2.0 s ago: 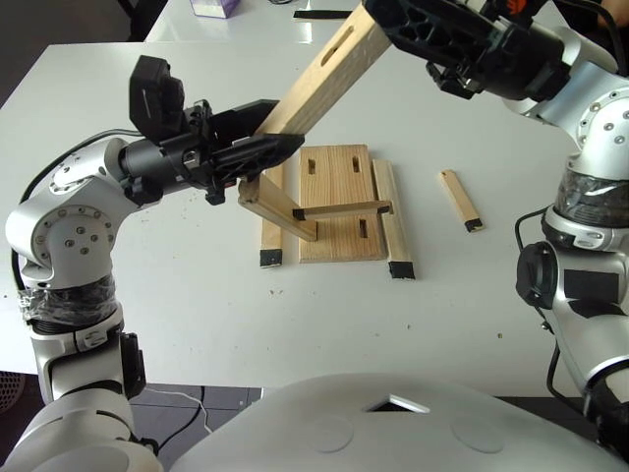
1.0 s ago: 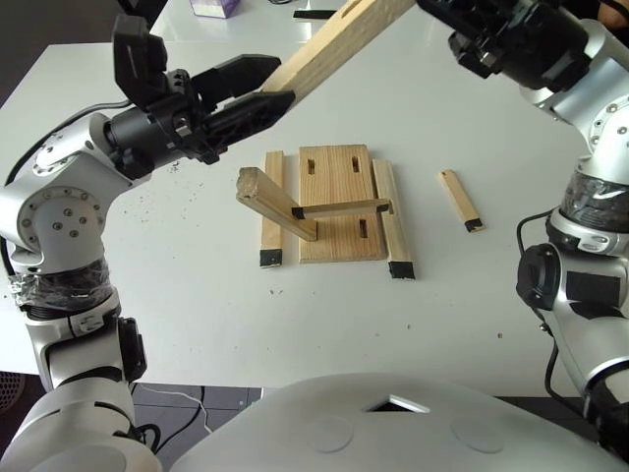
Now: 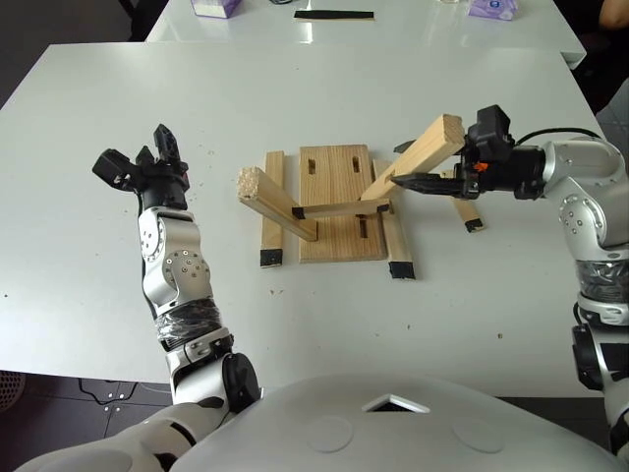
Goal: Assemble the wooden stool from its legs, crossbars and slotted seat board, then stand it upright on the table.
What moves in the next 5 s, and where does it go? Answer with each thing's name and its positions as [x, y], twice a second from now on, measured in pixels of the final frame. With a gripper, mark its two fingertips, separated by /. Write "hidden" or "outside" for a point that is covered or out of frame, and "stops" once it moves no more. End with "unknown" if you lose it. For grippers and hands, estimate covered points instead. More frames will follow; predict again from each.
slotted wooden seat board: [339, 204] [339, 204] [339, 204] [339, 204] [339, 204] [347, 208] [347, 207] [344, 199] [341, 191] [335, 191] [334, 192]
wooden stool leg: [276, 205] [276, 205] [276, 205] [276, 205] [276, 205] [285, 209] [285, 208] [278, 198] [268, 185] stops
wooden stool leg: [413, 164] [423, 177] [425, 181] [422, 182] [421, 183] [425, 188] [422, 189] [411, 188] [399, 188] [396, 182] [395, 179]
short wooden crossbar: [342, 209] [342, 209] [342, 209] [342, 209] [342, 209] [351, 215] [350, 214] [343, 205] [335, 195] stops
left gripper: [146, 146]/[161, 124] [149, 154]/[165, 133] [155, 157]/[172, 137] [166, 149]/[186, 131] [175, 142]/[197, 126] [175, 141]/[198, 125] [147, 122]/[173, 103] [216, 120]/[247, 117] [312, 123]/[347, 142] [330, 129]/[359, 151] [327, 116]/[357, 143]
right gripper: [393, 149]/[390, 179] [403, 163]/[403, 193] [405, 168]/[406, 198] [400, 169]/[402, 199] [398, 171]/[400, 201] [402, 175]/[405, 205] [399, 177]/[402, 206] [390, 176]/[390, 206] [380, 175]/[377, 205] [376, 170]/[374, 198] [375, 168]/[374, 197]

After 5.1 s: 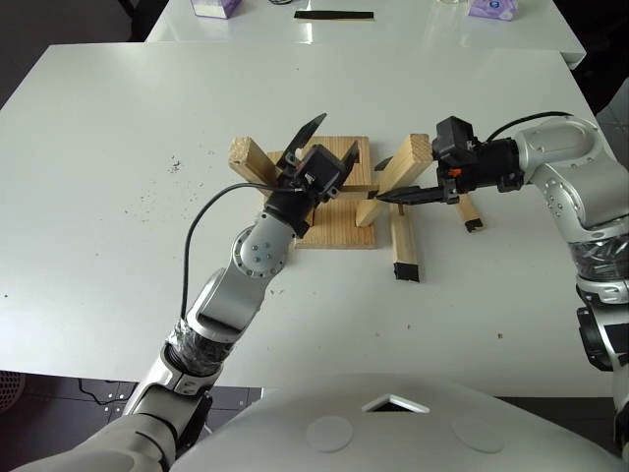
wooden stool leg: [267, 181] [264, 182] [266, 183] [277, 182] [287, 182] [290, 182] [290, 182] [289, 182] [284, 182] stops
wooden stool leg: [395, 179] [390, 181] [390, 181] [398, 178] [406, 175] [409, 175] [409, 177] [406, 176] [401, 176] stops
short wooden crossbar: [332, 191] [328, 193] [328, 194] [336, 193] [344, 192] [347, 192] [347, 192] [345, 192] [341, 193] stops
left gripper: [326, 113]/[357, 141] outside outside outside [230, 163]/[235, 167] [222, 155]/[228, 157] [211, 146]/[217, 147] [231, 158]/[237, 158] [258, 163]/[264, 166] [264, 120]/[270, 124] [306, 18]/[313, 23]
right gripper: [374, 168]/[374, 197] [370, 170]/[370, 199] [375, 168]/[372, 198] [396, 160]/[387, 194] [416, 153]/[402, 190] [439, 149]/[425, 175] [467, 147]/[458, 154] [466, 150]/[461, 152] [432, 134]/[427, 138] [425, 87]/[420, 92] [374, 45]/[370, 53]

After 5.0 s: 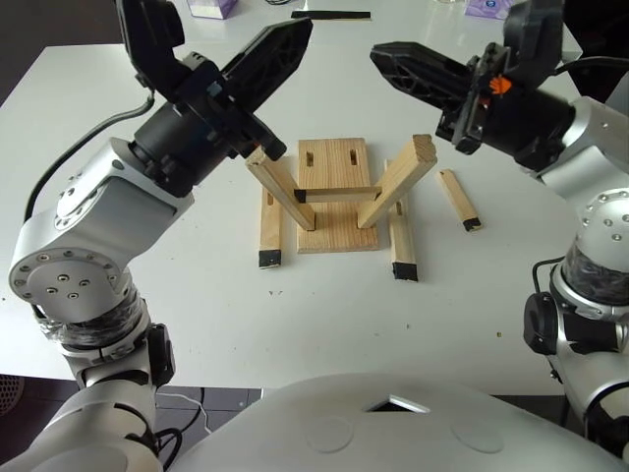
slotted wooden seat board: [335, 196] [336, 195] [337, 194] [337, 194] [338, 192] [340, 188] [342, 184] [336, 180] [336, 180] [319, 182] [333, 191]
wooden stool leg: [280, 183] [280, 182] [281, 181] [281, 181] [295, 181] [329, 180] [363, 180] [351, 173] [351, 173] [278, 169] [259, 157]
wooden stool leg: [398, 179] [399, 179] [400, 179] [400, 179] [405, 170] [416, 147] [428, 124] [418, 120] [417, 120] [388, 151] [370, 187]
short wooden crossbar: [337, 195] [338, 194] [339, 194] [339, 194] [348, 188] [370, 174] [392, 160] [383, 154] [383, 154] [333, 175] [316, 186]
wooden stool leg: [402, 220] [402, 220] [402, 220] [402, 220] [409, 218] [425, 212] [441, 206] [441, 206] [441, 206] [441, 206] [453, 211]
left gripper: [306, 18]/[313, 23] [285, 31]/[291, 34] [242, 33]/[249, 36] [213, 117]/[219, 118] [220, 169]/[225, 169] [282, 172]/[286, 174] [344, 176]/[348, 179] [330, 179]/[334, 182] [336, 210]/[339, 213] [323, 205]/[326, 208] [310, 204]/[313, 206]
right gripper: [374, 45]/[370, 53] [392, 34]/[386, 38] [435, 25]/[428, 25] [447, 87]/[441, 89] [443, 132]/[439, 134] [416, 150]/[412, 153] [388, 167]/[386, 171] [370, 174]/[368, 178] [430, 117]/[429, 121] [383, 148]/[383, 153] [353, 161]/[352, 165]

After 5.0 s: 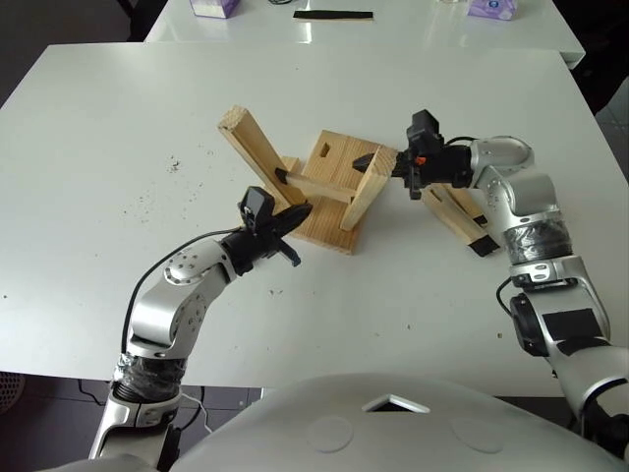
slotted wooden seat board: [333, 191] [328, 206] [322, 202] [326, 203] [329, 203] [343, 224] [350, 230] [348, 226] [348, 223] stops
wooden stool leg: [259, 157] [239, 146] [234, 129] [238, 130] [242, 130] [264, 145] [277, 142] [290, 128] [305, 116] stops
wooden stool leg: [370, 187] [297, 211] [267, 201] [277, 204] [277, 206] [338, 141] [368, 114] [384, 115] [401, 118] stops
short wooden crossbar: [316, 186] [270, 180] [258, 165] [263, 166] [266, 167] [305, 152] [325, 142] [337, 136] [351, 132] stops
wooden stool leg: [267, 206] [252, 196] [243, 188] stops
left gripper: [310, 204]/[313, 206] [285, 196]/[288, 200] [269, 189]/[272, 193] [282, 237]/[285, 241] [300, 254]/[303, 258] [301, 222]/[304, 225] [294, 216]/[297, 219] [285, 226]/[288, 230] [304, 225]/[307, 228] [305, 228]/[308, 231] [271, 200]/[275, 203]
right gripper: [353, 161]/[352, 165] [331, 229]/[330, 234] [359, 150]/[357, 154] [355, 152]/[354, 156] [358, 175]/[357, 179] [368, 231]/[367, 235] [381, 225]/[380, 229] [395, 221]/[394, 225] [390, 246]/[389, 250] [391, 236]/[390, 240] [471, 159]/[465, 165]

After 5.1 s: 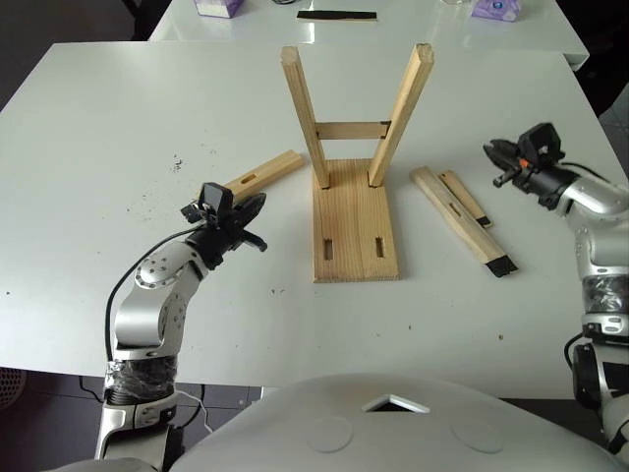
wooden stool leg: [462, 220] [462, 220] [462, 220] [453, 221] [442, 221] stops
short wooden crossbar: [463, 199] [463, 199] [463, 199] [467, 198] [464, 197] [466, 192] [477, 170] [423, 129] [370, 87] [340, 96] [332, 108]
left gripper: [262, 193]/[266, 196] [266, 192]/[270, 195] [272, 199]/[276, 202] [273, 202]/[277, 205] [279, 201]/[283, 204] [274, 192]/[278, 195] [237, 148]/[243, 150] [266, 96]/[274, 100] [295, 44]/[306, 50] [299, 36]/[322, 35] [302, 46]/[330, 46]
right gripper: [490, 141]/[484, 147] [491, 192]/[472, 207] [512, 209]/[492, 229] [486, 220]/[471, 242] [474, 211]/[454, 228] [476, 204]/[456, 212] [487, 187]/[472, 188] [452, 153]/[441, 163] [416, 120]/[411, 139] [392, 123]/[389, 145] [384, 131]/[382, 151]

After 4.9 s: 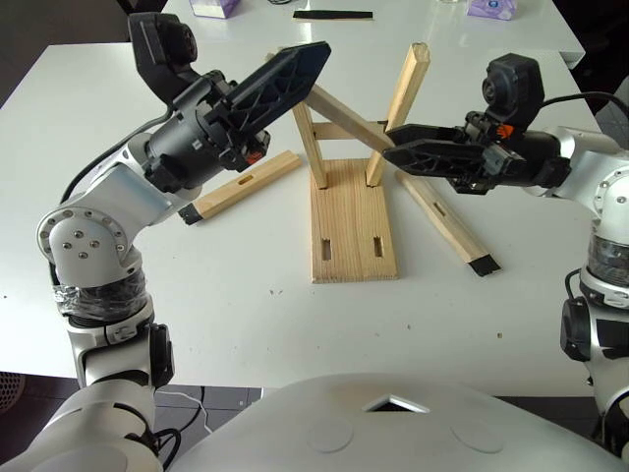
wooden stool leg: [242, 187] [242, 187] [242, 187] [248, 191] [272, 208] [273, 209] [274, 213] [277, 218] [284, 226] [287, 224] [288, 219]
short wooden crossbar: [333, 108] [329, 106] [255, 139] [178, 156] [236, 194] [253, 173] [255, 182] [257, 190] [262, 194] [272, 192] [279, 186]
left gripper: [303, 46]/[330, 46] [297, 45]/[329, 45] [254, 101]/[265, 114] [177, 130]/[192, 139] [244, 169]/[252, 181] [264, 149]/[270, 166] [268, 161]/[271, 179] [271, 172]/[273, 190] [274, 177]/[274, 194] [286, 177]/[284, 193] [295, 174]/[292, 190]
right gripper: [385, 133]/[382, 152] [377, 125]/[382, 146] [384, 133]/[378, 155] [374, 128]/[360, 148] [380, 122]/[367, 140] [379, 124]/[366, 142] [379, 131]/[365, 147] [378, 138]/[364, 153] [378, 148]/[363, 162] [371, 164]/[354, 176] [367, 174]/[349, 182]

